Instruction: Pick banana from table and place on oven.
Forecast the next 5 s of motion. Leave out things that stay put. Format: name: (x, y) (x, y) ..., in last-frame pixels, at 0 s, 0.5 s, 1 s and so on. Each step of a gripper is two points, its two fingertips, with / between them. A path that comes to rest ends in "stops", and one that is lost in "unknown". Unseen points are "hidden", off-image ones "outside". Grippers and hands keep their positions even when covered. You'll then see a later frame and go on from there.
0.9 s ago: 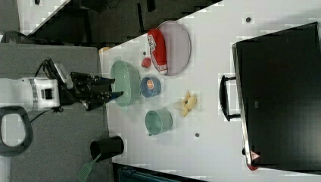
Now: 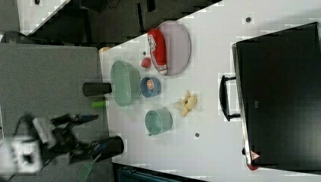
yellow plush peeled banana: (187, 104) (187, 104) (187, 104) (187, 105) (186, 105) (185, 106) (154, 103) (191, 108) (228, 114) (264, 118) (266, 107)
black two-finger robot gripper: (98, 117)/(108, 143) (131, 109)/(142, 131) (164, 102)/(176, 119) (179, 101)/(189, 112) (183, 104)/(189, 110) (185, 106)/(188, 108) (156, 103)/(158, 106) (193, 109)/(195, 112) (230, 114)/(232, 118) (265, 118)/(267, 123) (241, 101)/(253, 117)

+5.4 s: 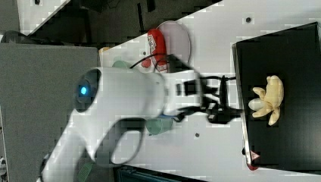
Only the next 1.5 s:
black two-finger robot gripper: (224, 88)/(243, 112) (148, 95)/(164, 117) (78, 102)/(93, 123) (91, 108)/(101, 131)

